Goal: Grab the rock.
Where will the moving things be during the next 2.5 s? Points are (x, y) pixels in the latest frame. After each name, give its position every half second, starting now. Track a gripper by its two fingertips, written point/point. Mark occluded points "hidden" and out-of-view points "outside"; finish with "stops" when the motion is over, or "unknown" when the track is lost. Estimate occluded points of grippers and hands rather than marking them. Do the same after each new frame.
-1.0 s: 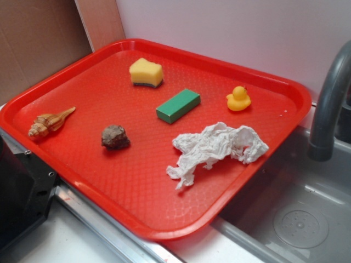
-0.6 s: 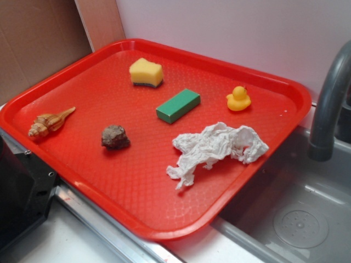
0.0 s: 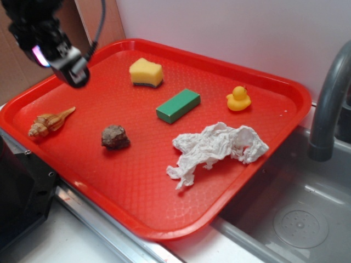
brown rock: (115, 138) (115, 138) (116, 142) (96, 119) (61, 79) (34, 46)
robot's right gripper: (53, 60)/(79, 74) (88, 114)/(114, 131) (125, 131)/(148, 154) (110, 137)/(133, 161) (94, 114)/(108, 129) (14, 21)/(37, 25)

